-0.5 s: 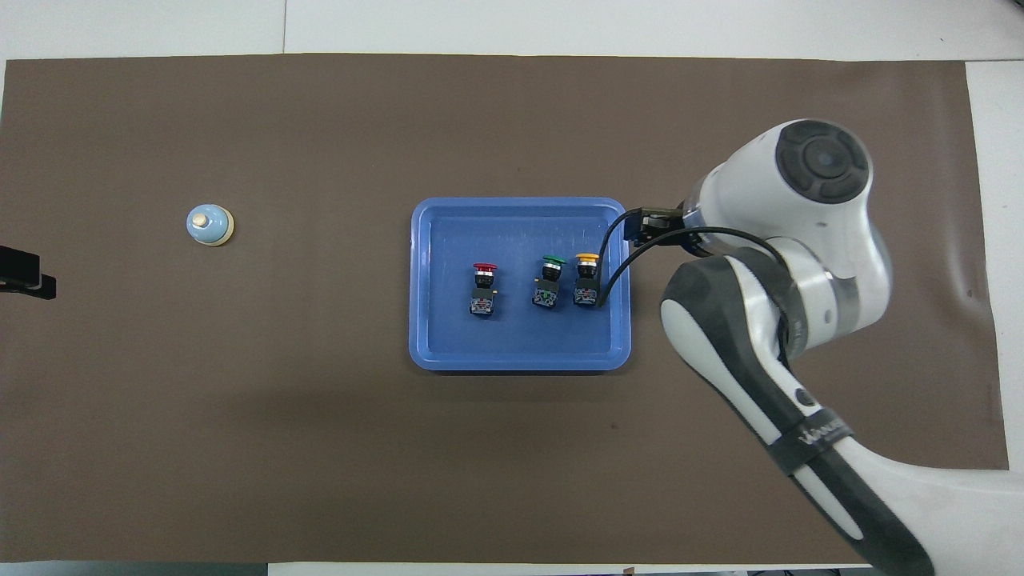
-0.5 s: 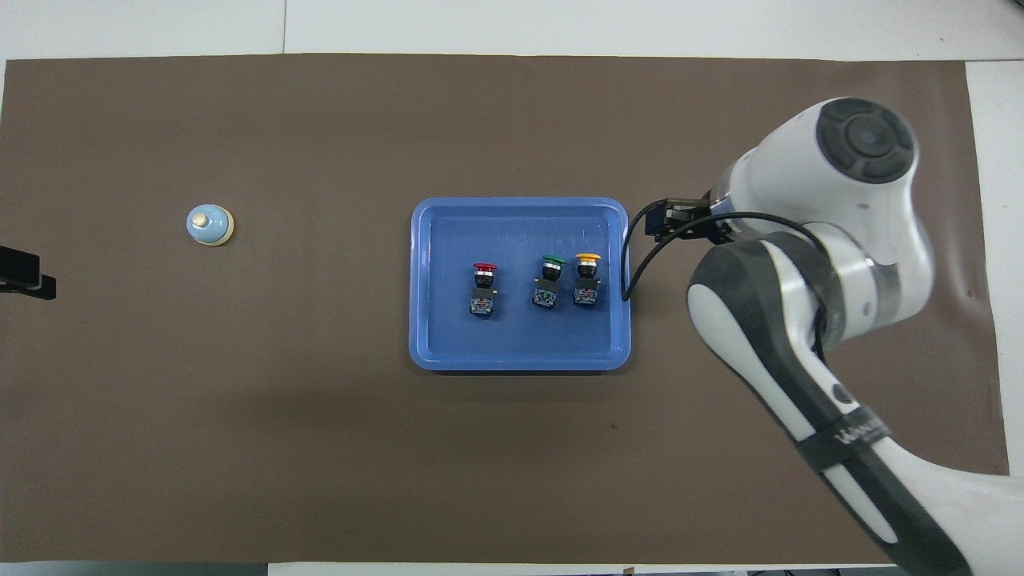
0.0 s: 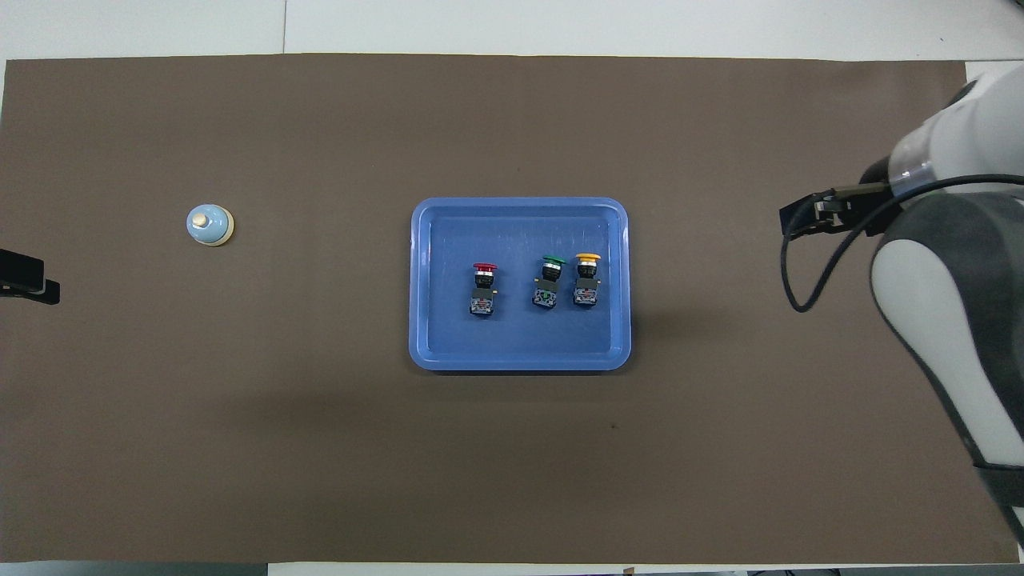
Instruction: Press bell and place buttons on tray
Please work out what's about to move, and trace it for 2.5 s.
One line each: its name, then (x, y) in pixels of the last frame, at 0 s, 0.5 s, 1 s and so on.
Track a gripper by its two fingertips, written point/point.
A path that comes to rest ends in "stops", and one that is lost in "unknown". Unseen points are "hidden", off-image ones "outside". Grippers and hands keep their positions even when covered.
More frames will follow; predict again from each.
robot's left gripper: (48, 291)/outside (53, 296)/outside (53, 297)/outside (47, 259)/outside (55, 257)/outside (59, 267)/outside
robot's right gripper: (909, 235)/(830, 242) (987, 286)/(896, 293) (997, 299)/(905, 306) (982, 286)/(896, 290) (1002, 284)/(912, 288) (1014, 285)/(922, 288)

